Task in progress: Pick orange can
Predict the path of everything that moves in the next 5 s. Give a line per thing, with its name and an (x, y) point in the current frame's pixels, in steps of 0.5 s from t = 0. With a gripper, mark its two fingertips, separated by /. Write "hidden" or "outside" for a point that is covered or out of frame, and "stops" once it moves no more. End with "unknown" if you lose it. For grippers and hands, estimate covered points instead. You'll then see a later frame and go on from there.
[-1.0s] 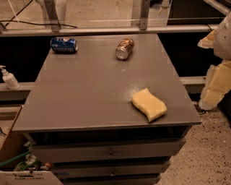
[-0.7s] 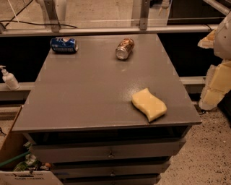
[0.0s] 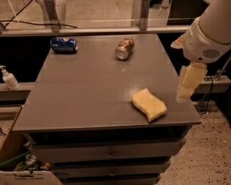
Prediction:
robot gripper: (171, 46)/(181, 100) (157, 38)/(168, 90) (150, 31)/(165, 81) (144, 32)/(160, 77) (137, 32)/(155, 73) (130, 32)/(151, 67) (124, 31)/(149, 61) (119, 34)/(149, 60) (114, 38)/(147, 59) (109, 38)/(144, 57) (106, 39)/(144, 54)

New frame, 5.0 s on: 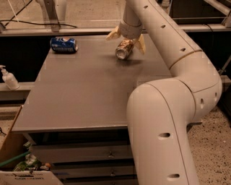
orange can: (125, 49) (125, 49) (125, 49) (125, 49) (125, 49) (125, 49) (125, 49) (124, 49) (124, 48) (122, 49) (118, 51)
robot gripper: (106, 39)/(144, 54) (104, 40)/(143, 52) (104, 42)/(142, 52) (104, 44)/(143, 51) (105, 44)/(143, 50) (106, 44)/(142, 51) (108, 46)/(140, 53) (114, 48)/(134, 53) (115, 48)/(132, 52) (113, 48)/(130, 52) (108, 50)/(126, 55)

